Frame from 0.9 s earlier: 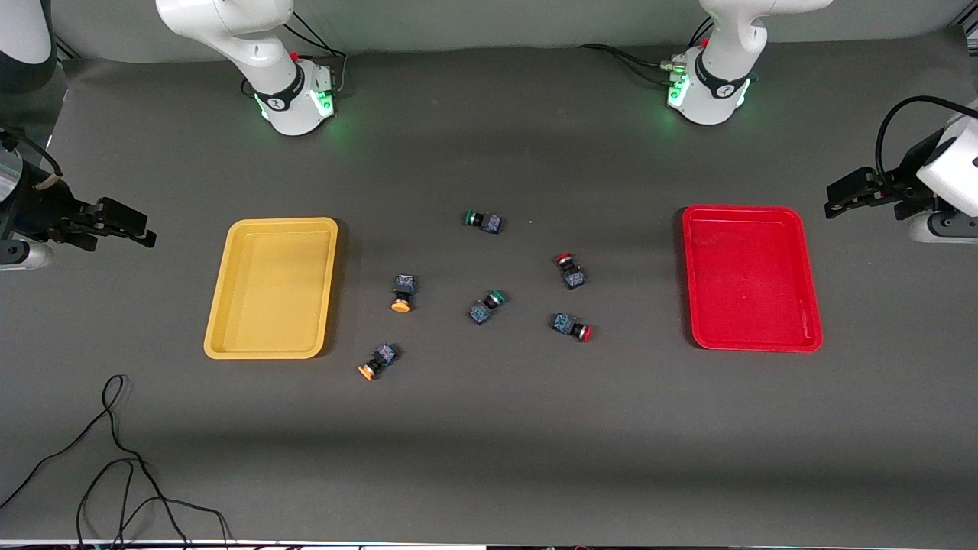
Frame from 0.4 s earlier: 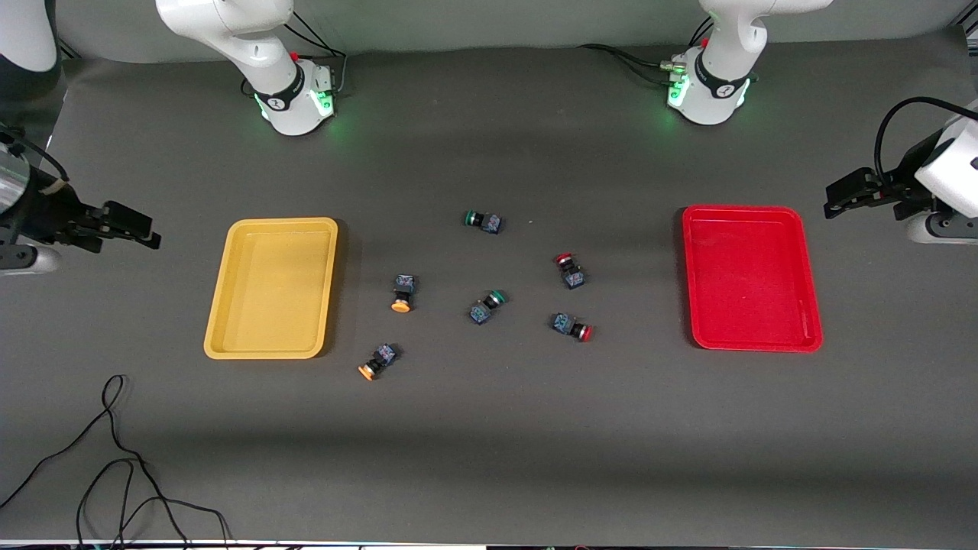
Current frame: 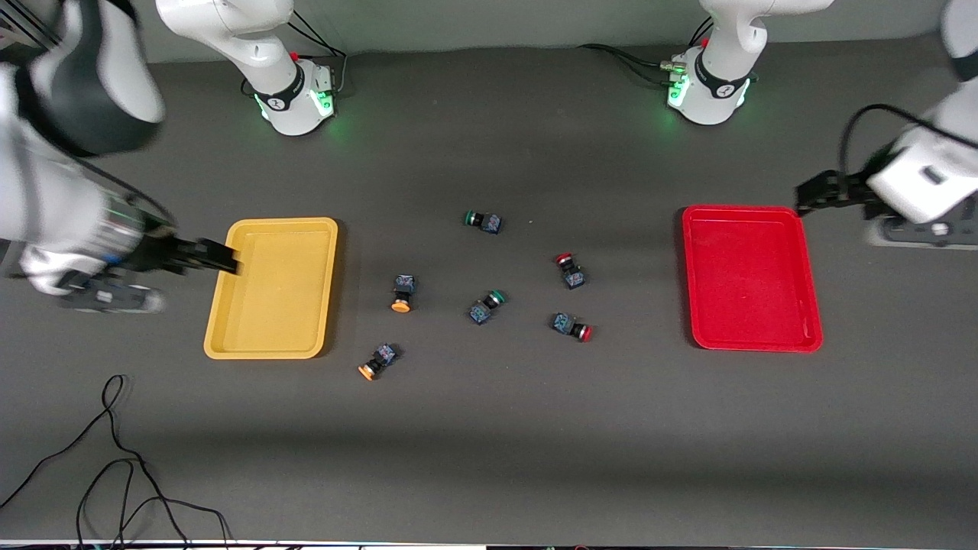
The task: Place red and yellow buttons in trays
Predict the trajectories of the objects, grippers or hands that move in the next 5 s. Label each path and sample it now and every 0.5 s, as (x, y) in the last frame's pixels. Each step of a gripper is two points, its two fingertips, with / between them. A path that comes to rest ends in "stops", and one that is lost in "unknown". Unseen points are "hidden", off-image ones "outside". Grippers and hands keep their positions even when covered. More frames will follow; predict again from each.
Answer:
yellow push button: (403, 292) (403, 292) (403, 292) (401, 292) (352, 289) (304, 286) (267, 284) hidden hidden hidden hidden
red push button: (570, 270) (570, 270) (570, 270) (570, 270) hidden hidden hidden hidden hidden (726, 283) (715, 287)
robot's left gripper: (797, 212)/(859, 214) (643, 218)/(699, 210) (578, 224)/(627, 215) (544, 248)/(585, 237) (543, 265)/(581, 255) (552, 269)/(577, 264) (558, 274)/(571, 271) (575, 273)/(590, 269) (720, 269)/(737, 267) (714, 276)/(729, 276) (704, 281)/(734, 282)
robot's right gripper: (189, 270)/(239, 270) (314, 290)/(360, 295) (361, 291)/(400, 296) (386, 290)/(422, 296) (395, 296)/(411, 299) (323, 293)/(341, 296) (261, 282)/(278, 283) (258, 284)/(286, 287) (300, 312)/(341, 322) (351, 349)/(385, 366) (369, 355)/(393, 368)

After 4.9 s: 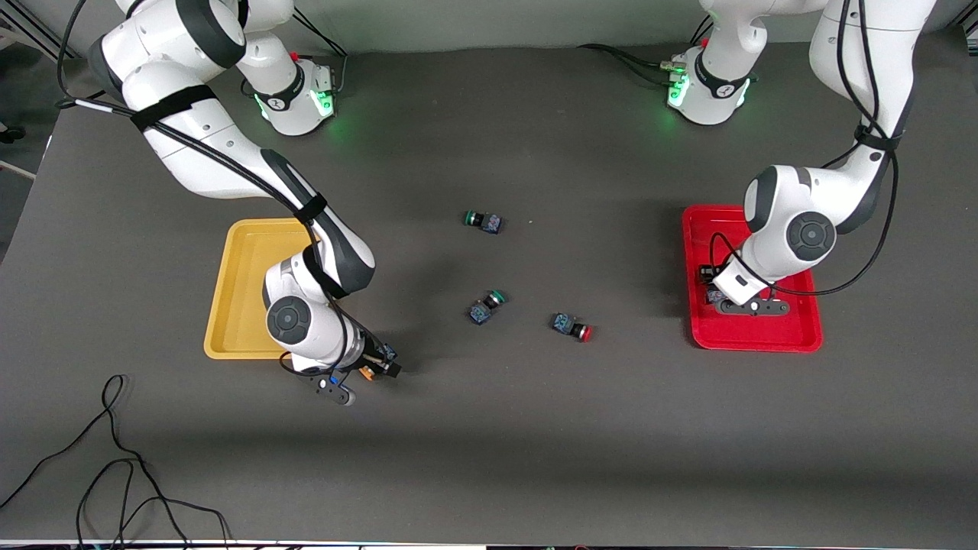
yellow push button: (377, 361) (364, 360) (304, 328) (258, 304) (267, 309) stops
red push button: (572, 327) (572, 327) (572, 327) (572, 327) (572, 327) (588, 323) (660, 307) (731, 290) (770, 282) stops
robot's left gripper: (704, 281)/(728, 282) (711, 283)/(755, 280) (611, 295)/(654, 281) (562, 322)/(591, 292) (559, 334)/(583, 304) (567, 330)/(578, 316) (596, 323)/(612, 312) (722, 283)/(743, 279) (760, 279)/(779, 280) (762, 282)/(801, 285) (839, 253)/(894, 258)
robot's right gripper: (367, 354)/(394, 369) (360, 354)/(376, 362) (264, 316)/(284, 320) (244, 301)/(268, 304) (203, 305)/(247, 308) (140, 265)/(191, 269) (126, 248)/(180, 250) (136, 247)/(189, 248) (145, 248)/(198, 249) (147, 249)/(200, 249) (153, 250)/(205, 250)

